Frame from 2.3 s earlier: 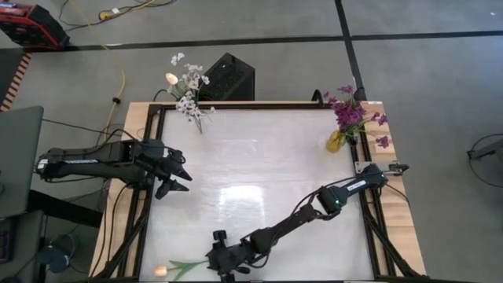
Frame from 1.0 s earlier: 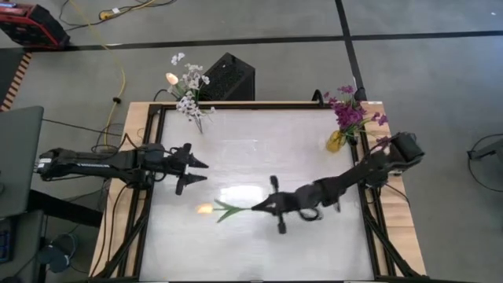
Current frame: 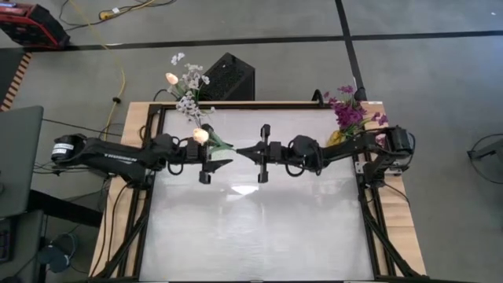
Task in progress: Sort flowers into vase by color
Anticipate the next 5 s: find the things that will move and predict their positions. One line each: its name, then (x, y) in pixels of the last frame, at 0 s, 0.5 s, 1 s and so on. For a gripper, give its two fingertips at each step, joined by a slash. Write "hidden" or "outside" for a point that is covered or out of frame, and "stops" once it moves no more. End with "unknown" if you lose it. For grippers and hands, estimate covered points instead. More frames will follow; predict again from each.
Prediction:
peach tulip with green leaves: (211, 140) (217, 133) (223, 126) (220, 99) (212, 71) (215, 70) (215, 71) (216, 73) (217, 80) (212, 82) (209, 84)
robot's left gripper: (233, 147)/(232, 159) (234, 137)/(235, 149) (239, 140)/(239, 141) (225, 103)/(225, 103) (209, 79)/(209, 79) (211, 89)/(211, 89) (208, 89)/(208, 89) (206, 90)/(206, 90) (208, 96)/(208, 96) (206, 97)/(206, 97) (205, 101)/(205, 101)
robot's right gripper: (237, 151)/(237, 151) (238, 149)/(238, 149) (237, 150)/(238, 141) (237, 148)/(239, 133) (239, 143)/(241, 129) (239, 144)/(241, 130) (239, 144)/(241, 130) stops

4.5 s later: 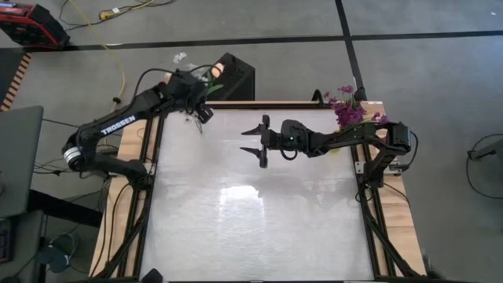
peach tulip with green leaves: (212, 82) (209, 84) (207, 83) (205, 83) (202, 85) (201, 91) (202, 93) (204, 95) stops
robot's left gripper: (206, 97)/(206, 97) (205, 101)/(205, 101) (203, 99)/(203, 99) (201, 100)/(201, 100) (200, 101)/(200, 101) (193, 98)/(196, 100) (194, 92)/(201, 99) (193, 93)/(200, 100) (199, 85)/(205, 94) (196, 95)/(197, 96) (187, 92)/(187, 92)
robot's right gripper: (240, 148)/(241, 134) (240, 148)/(241, 134) (240, 148)/(241, 134) (240, 149)/(241, 136) (240, 150)/(241, 136) (240, 150)/(241, 137) (240, 150)/(241, 136) (239, 144)/(241, 130) (240, 137)/(242, 124) stops

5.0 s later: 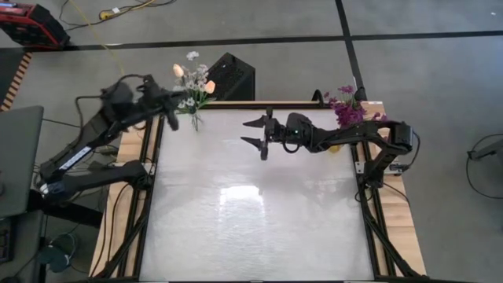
robot's left gripper: (187, 92)/(187, 92) (192, 125)/(192, 125) (196, 134)/(196, 134) (195, 150)/(195, 150) (187, 155)/(187, 155) (189, 155)/(189, 155) (197, 161)/(197, 161) stops
robot's right gripper: (240, 137)/(242, 124) (253, 145)/(254, 131) (270, 201)/(264, 186) (272, 223)/(272, 221) (280, 191)/(280, 191) (292, 175)/(292, 175) (291, 168)/(291, 168) stops

